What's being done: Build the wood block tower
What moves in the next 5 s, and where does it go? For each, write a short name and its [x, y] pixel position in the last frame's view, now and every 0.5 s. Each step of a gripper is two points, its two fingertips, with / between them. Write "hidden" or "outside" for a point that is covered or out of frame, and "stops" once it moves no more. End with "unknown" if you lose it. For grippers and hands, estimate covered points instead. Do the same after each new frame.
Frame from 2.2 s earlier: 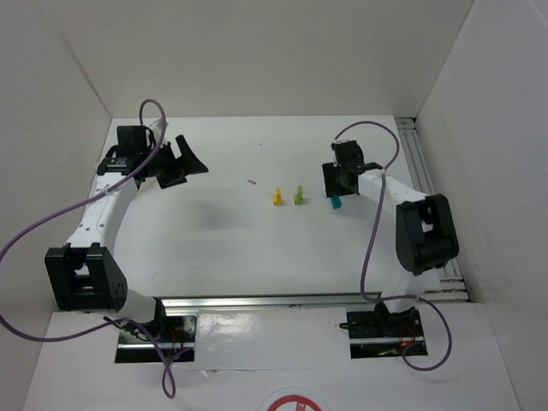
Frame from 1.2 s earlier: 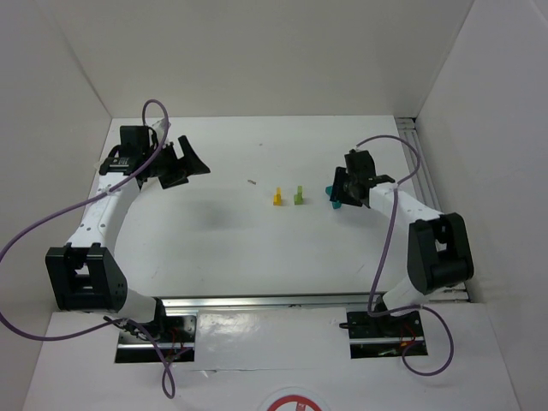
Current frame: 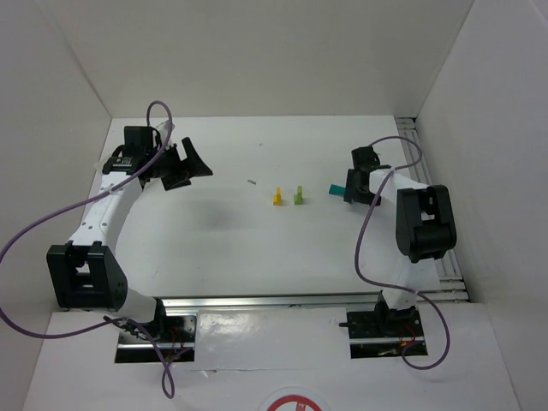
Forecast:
teal arch block: [341, 191] [341, 191] [340, 191] [339, 191] [339, 191] [340, 189] [339, 173] [318, 164] [298, 174] [292, 177] [290, 181]
robot's right gripper: [351, 202]/[369, 205] [338, 185]/[362, 192] [327, 187]/[351, 193] [329, 187]/[353, 193] [329, 190]/[352, 195] [330, 190]/[351, 195] [329, 172]/[352, 176] [304, 166]/[328, 168] [288, 177]/[312, 178] [278, 180]/[302, 180] [277, 184]/[301, 183]

